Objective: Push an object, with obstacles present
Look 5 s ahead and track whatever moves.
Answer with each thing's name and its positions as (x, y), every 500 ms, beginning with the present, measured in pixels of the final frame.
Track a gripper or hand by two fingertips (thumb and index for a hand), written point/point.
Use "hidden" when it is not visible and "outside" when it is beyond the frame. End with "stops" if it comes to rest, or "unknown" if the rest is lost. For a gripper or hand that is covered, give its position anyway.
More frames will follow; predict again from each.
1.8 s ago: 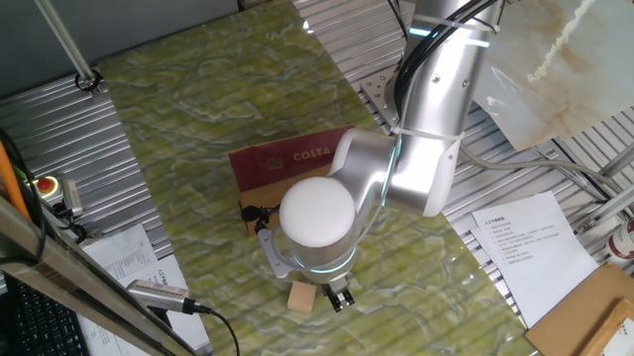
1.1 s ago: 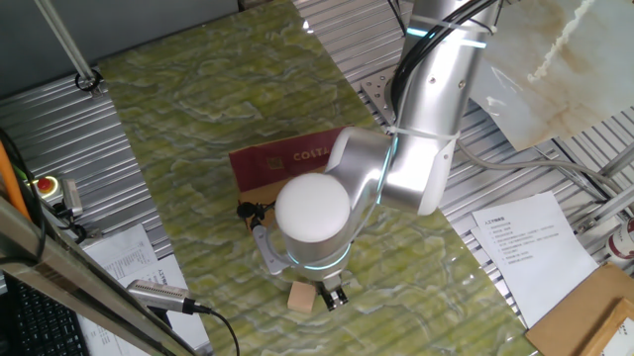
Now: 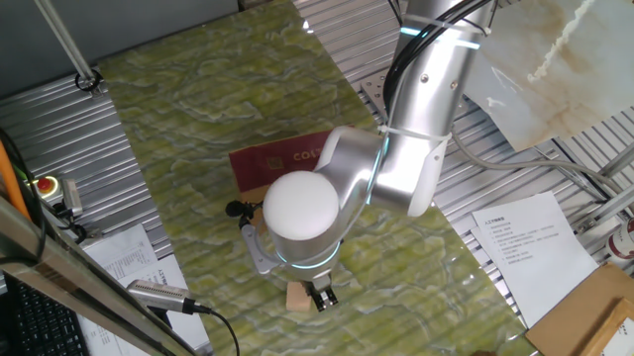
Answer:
small wooden block: (299, 297) (295, 296) (290, 296) (285, 297) (283, 298) (283, 298) (283, 298) (283, 298) (283, 298) (282, 298) (275, 298)
gripper: (318, 292)/(318, 292) (313, 293)/(313, 293) (309, 291)/(309, 291) (303, 286)/(303, 286) (296, 284)/(296, 284) (290, 282)/(290, 282) (295, 284)/(295, 284) (312, 289)/(312, 289) (316, 296)/(316, 296) (306, 298)/(306, 298) (295, 298)/(295, 298)

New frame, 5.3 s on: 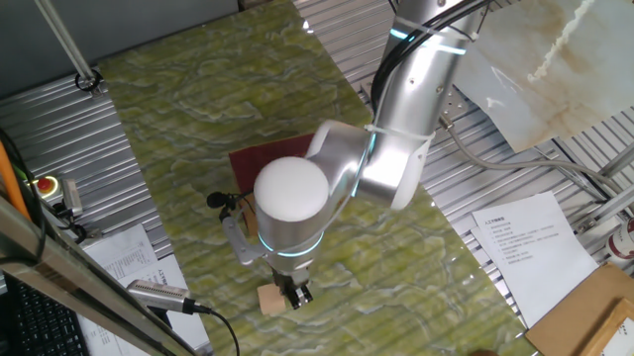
small wooden block: (271, 299) (270, 299) (269, 299) (269, 299) (269, 299) (269, 299) (269, 299) (269, 299) (265, 299) (252, 297) (245, 295)
gripper: (290, 293)/(290, 293) (286, 289)/(286, 289) (281, 282)/(281, 282) (289, 293)/(289, 293) (296, 301)/(296, 301) (297, 303)/(297, 303) (297, 304)/(297, 304) (296, 308)/(296, 308) (283, 305)/(283, 305) (270, 301)/(270, 301) (261, 291)/(261, 291)

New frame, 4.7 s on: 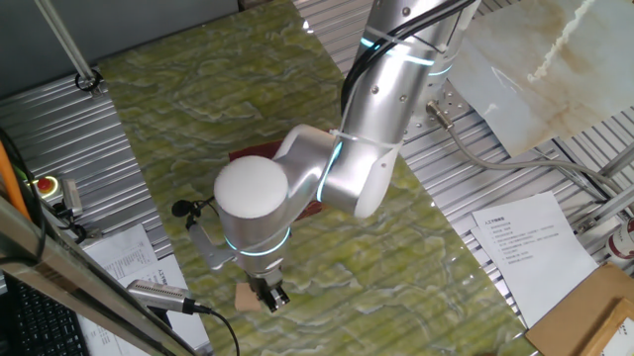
small wooden block: (248, 297) (243, 295) (243, 295) (243, 295) (241, 290) (234, 278) (228, 269) (226, 265) (223, 263) stops
gripper: (266, 298)/(266, 298) (262, 291)/(262, 291) (265, 310)/(265, 310) (262, 309)/(262, 309) (255, 299)/(255, 299) (247, 285)/(247, 285) (243, 277)/(243, 277) (241, 272)/(241, 272) (241, 269)/(241, 269) stops

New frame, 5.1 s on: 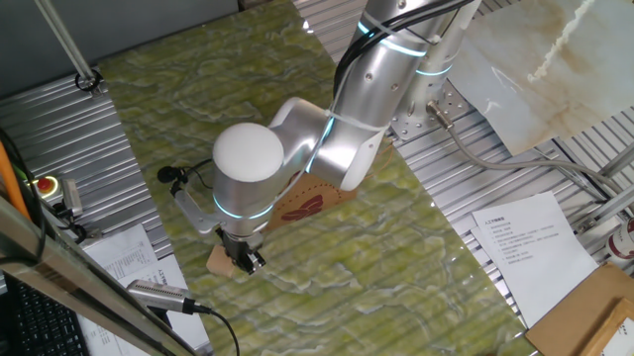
human hand: outside outside outside (479, 343)/(478, 334) (483, 329)/(480, 323) (484, 323)/(480, 316) (484, 323)/(479, 311) (474, 277)/(471, 260) (425, 77)/(437, 57) (373, 3)/(390, 2) (369, 3)/(386, 2)

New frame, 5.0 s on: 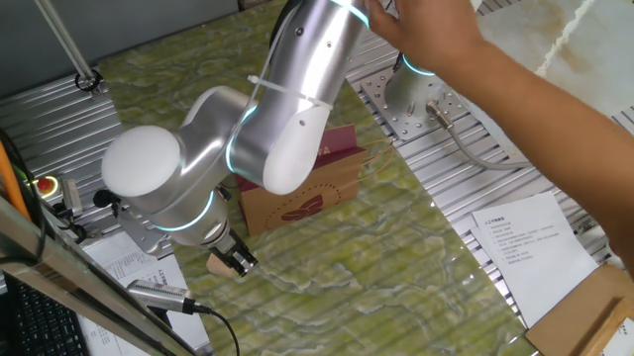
human hand: (369, 3)/(386, 2) (375, 2)/(391, 0) (373, 2)/(390, 0) (363, 28)/(373, 22) (332, 123)/(329, 109) (309, 133)/(302, 119) (316, 126)/(314, 106) (321, 133)/(315, 111) (321, 129)/(315, 109) (415, 256)/(408, 243) (455, 325)/(447, 317)
gripper: (244, 264)/(244, 264) (245, 262)/(245, 262) (243, 266)/(243, 266) (232, 278)/(232, 278) (233, 281)/(233, 281) (234, 284)/(234, 284) (233, 286)/(233, 286) (233, 287)/(233, 287) (233, 286)/(233, 286) (235, 285)/(235, 285) (235, 281)/(235, 281)

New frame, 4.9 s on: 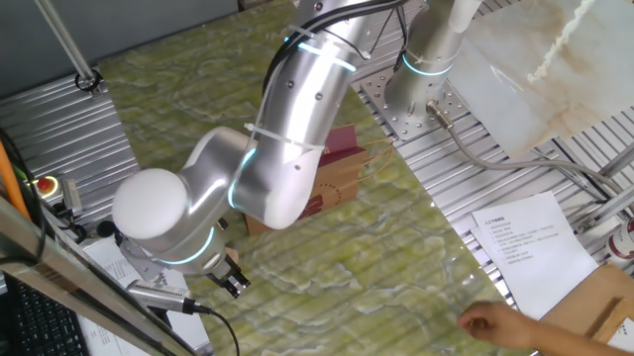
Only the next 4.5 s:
small wooden block: (223, 260) (223, 260) (218, 261) (214, 260) (211, 258) (209, 254) (207, 251) stops
human hand: (466, 328)/(459, 320) (412, 310)/(402, 303) (461, 343)/(454, 334) (439, 330)/(431, 319) (350, 264)/(346, 249) (262, 195)/(264, 179) (245, 183)/(253, 169) (253, 182)/(261, 167) (361, 271)/(360, 257) (459, 339)/(455, 326)
gripper: (236, 282)/(236, 282) (232, 276)/(232, 276) (230, 272)/(230, 272) (229, 268)/(229, 268) (228, 264)/(228, 264) (226, 257)/(226, 257) (224, 253)/(224, 253) (224, 246)/(224, 246) (223, 244)/(223, 244) (218, 247)/(218, 247)

